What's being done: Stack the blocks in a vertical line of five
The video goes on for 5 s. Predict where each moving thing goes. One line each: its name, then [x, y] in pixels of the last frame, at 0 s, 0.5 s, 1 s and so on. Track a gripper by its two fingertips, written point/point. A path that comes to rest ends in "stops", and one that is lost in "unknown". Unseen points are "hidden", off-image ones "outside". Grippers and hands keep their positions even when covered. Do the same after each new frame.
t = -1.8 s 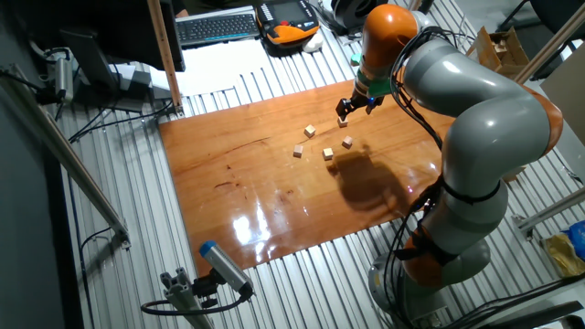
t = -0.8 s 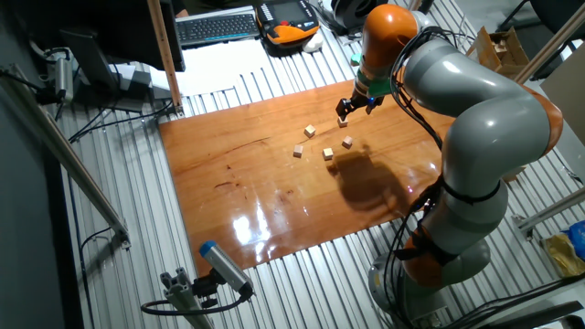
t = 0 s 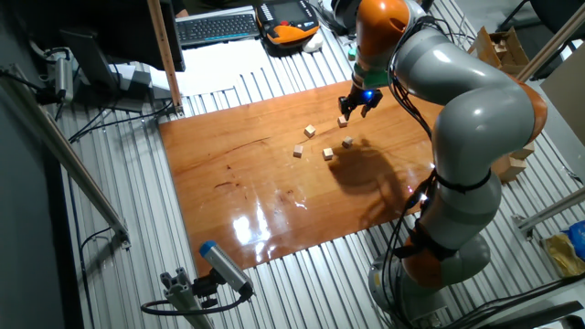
gripper: [346, 118]/[361, 115] [351, 118]/[355, 117] [353, 117]/[353, 117] [353, 117]/[353, 117] [352, 118]/[352, 118] stops

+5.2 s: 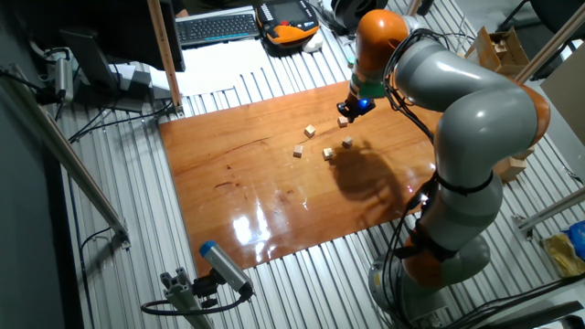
gripper: [349, 120]/[349, 120] [348, 120]/[348, 120] [347, 121]/[347, 121] [345, 123]/[345, 123] [346, 123]/[346, 123] [345, 123]/[347, 124] [340, 124]/[348, 128] stops

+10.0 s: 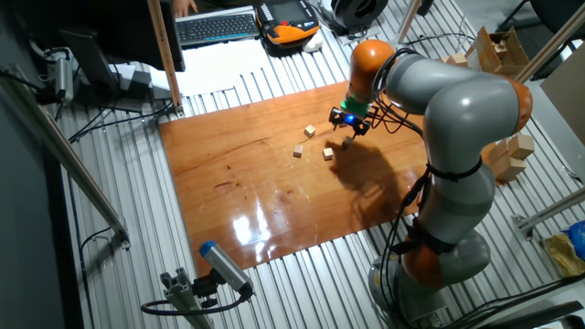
gripper: [334, 128]/[351, 136] [337, 131]/[349, 136] [336, 132]/[353, 137] [339, 135]/[351, 139] [340, 136]/[351, 140] [341, 137]/[352, 142] stops

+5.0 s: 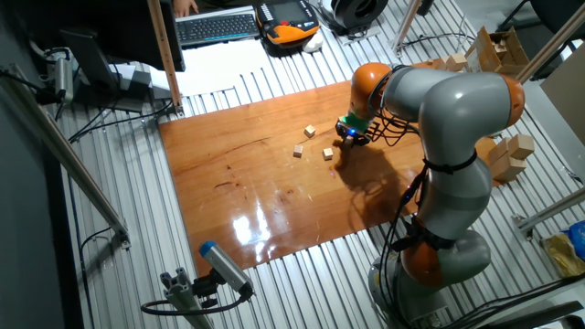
small wooden cube: [347, 142] [348, 141] [348, 141] [344, 141] [338, 140] [331, 140] [327, 144] stops
gripper: [343, 141]/[350, 144] [345, 141]/[351, 144] [346, 139]/[353, 141] [338, 142]/[345, 144] [332, 140]/[340, 141] [326, 139]/[333, 139] [324, 143]/[331, 142] stops

